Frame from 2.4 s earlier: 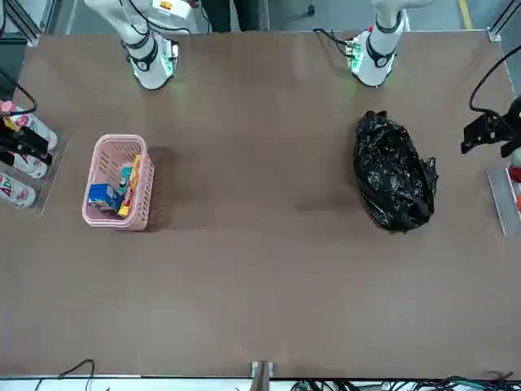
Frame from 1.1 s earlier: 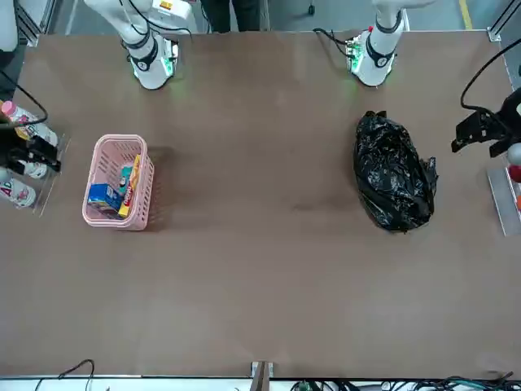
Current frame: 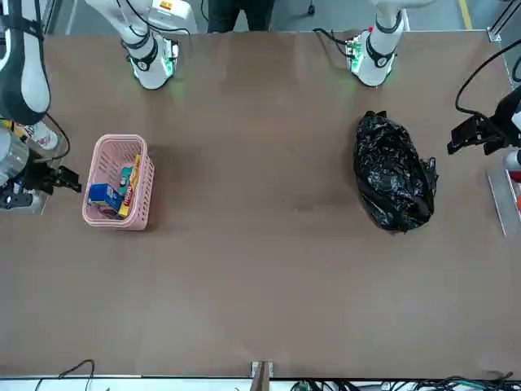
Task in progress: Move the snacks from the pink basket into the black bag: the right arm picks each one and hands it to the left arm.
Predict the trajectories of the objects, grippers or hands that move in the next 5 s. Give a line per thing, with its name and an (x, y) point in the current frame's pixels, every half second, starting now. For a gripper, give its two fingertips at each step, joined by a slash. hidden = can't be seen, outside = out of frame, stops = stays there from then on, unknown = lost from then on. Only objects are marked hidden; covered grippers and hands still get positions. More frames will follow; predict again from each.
left gripper: (81, 185)/(81, 192) (92, 184)/(92, 192) (101, 183)/(101, 192) (107, 183)/(107, 193) (110, 185)/(109, 195) (110, 185)/(108, 195) (111, 185)/(109, 195) (112, 186)/(110, 195) (113, 187)/(112, 195) stops

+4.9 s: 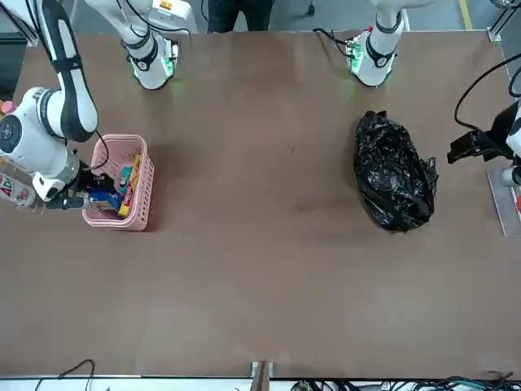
blue snack box: (106, 198) (106, 197) (105, 196) (105, 195) (103, 190) (97, 183) (95, 176) (119, 171) (156, 169) (201, 179) (243, 177)
left gripper: (115, 187)/(114, 193) (113, 185)/(112, 191) (111, 184)/(110, 189) (109, 182)/(108, 187) (103, 176)/(102, 182) (96, 168)/(94, 174) (93, 160)/(92, 166) (115, 156)/(114, 163) (150, 155)/(149, 161) (193, 165)/(190, 172) (233, 160)/(230, 167)
right gripper: (447, 157)/(449, 164) (447, 157)/(450, 164) (448, 157)/(450, 164) (449, 157)/(450, 164) (445, 157)/(447, 164) (439, 160)/(441, 167) (431, 165)/(433, 173) (425, 172)/(427, 183) (413, 169)/(415, 191) (396, 161)/(398, 194) (372, 163)/(371, 200)

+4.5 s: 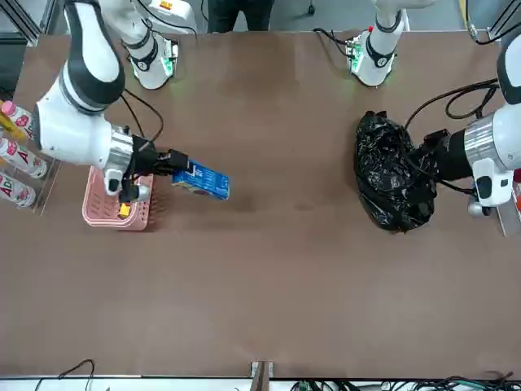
blue snack box: (201, 179) (243, 177) (272, 172) (291, 168) (296, 167) (298, 167) (299, 167) (303, 169) (328, 176) (360, 174) (380, 162)
left gripper: (193, 165)/(190, 172) (233, 160)/(230, 167) (263, 154)/(260, 161) (282, 150)/(279, 156) (290, 147)/(286, 154) (291, 147)/(288, 154) (293, 147)/(289, 154) (297, 145)/(286, 155) (293, 153)/(277, 162) (268, 175)/(250, 183) (229, 186)/(211, 193)
right gripper: (396, 161)/(398, 194) (372, 163)/(371, 200) (335, 162)/(331, 204) (314, 154)/(308, 196) (302, 151)/(295, 189) (299, 155)/(291, 181) (299, 158)/(292, 178) (303, 161)/(296, 178) (327, 166)/(323, 186) (358, 164)/(354, 185) (378, 152)/(374, 172)

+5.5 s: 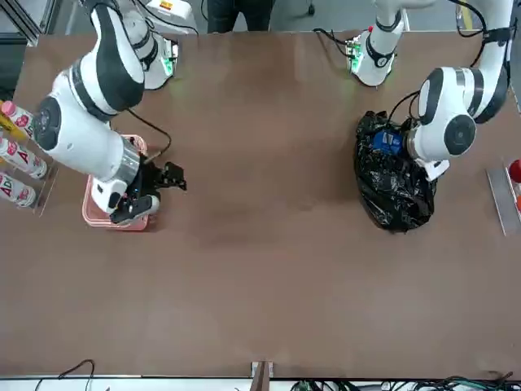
blue snack box: (396, 147) (399, 154) (393, 160) (389, 163) (386, 166) stops
left gripper: (186, 187)/(170, 191) (149, 195)/(135, 196) (133, 192)/(122, 192) (126, 176)/(120, 176) (124, 171)/(120, 172) (124, 172)/(120, 174) (126, 172)/(123, 176) (129, 172)/(126, 177) (133, 173)/(129, 179) (137, 176)/(132, 184) (139, 178)/(133, 187)
right gripper: (394, 138)/(390, 156) (397, 144)/(393, 162) (393, 150)/(388, 168) (390, 150)/(384, 173) (393, 145)/(388, 174) (411, 140)/(410, 167) (419, 147)/(420, 166) (422, 153)/(424, 164) (420, 144)/(423, 151) (421, 136)/(423, 144) (427, 135)/(429, 143)

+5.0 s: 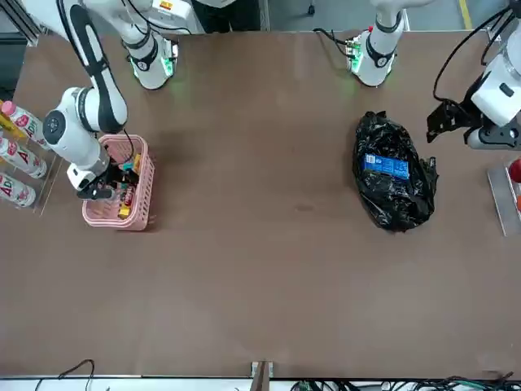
yellow snack box: (130, 187) (130, 187) (130, 187) (130, 187) (129, 186) (129, 186) (128, 185) (127, 185) (126, 184) (125, 181) (118, 175)
left gripper: (139, 178)/(133, 187) (139, 180)/(133, 189) (139, 181)/(133, 189) (138, 183)/(133, 191) (137, 185)/(133, 192) (136, 187)/(133, 192) (135, 187)/(133, 193) (135, 188)/(133, 194) (133, 187)/(131, 193) (129, 185)/(128, 190) (122, 179)/(120, 185)
right gripper: (427, 135)/(429, 143) (425, 138)/(427, 145) (425, 139)/(427, 146) (425, 141)/(427, 148) (427, 141)/(429, 148) (430, 141)/(432, 149) (428, 143)/(431, 150) (427, 144)/(430, 151) (427, 145)/(430, 152) stops

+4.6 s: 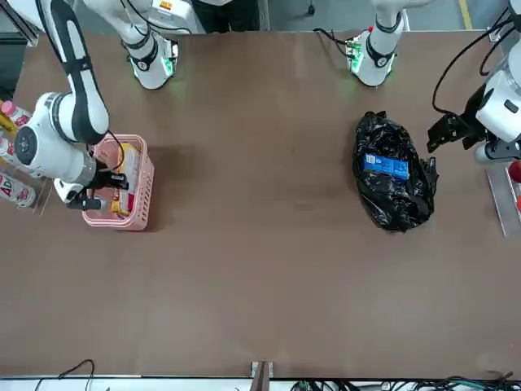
yellow snack box: (125, 180) (116, 174) (108, 167) (125, 162) (155, 154) (184, 146) (211, 149) (233, 158) (256, 159) (277, 159) (292, 157)
left gripper: (129, 184)/(127, 190) (120, 178)/(118, 184) (112, 172)/(110, 178) (127, 168)/(125, 173) (156, 160)/(154, 166) (186, 152)/(182, 158) (212, 156)/(207, 162) (233, 165)/(228, 172) (256, 166)/(251, 173) (276, 166)/(270, 172) (291, 163)/(285, 169)
right gripper: (427, 145)/(430, 152) (423, 146)/(425, 154) (418, 147)/(420, 155) (387, 153)/(390, 161) (368, 163)/(371, 170) (349, 173)/(351, 178) (337, 172)/(340, 178) (339, 157)/(345, 164) (348, 148)/(343, 165) (350, 138)/(339, 168) (341, 122)/(335, 154)

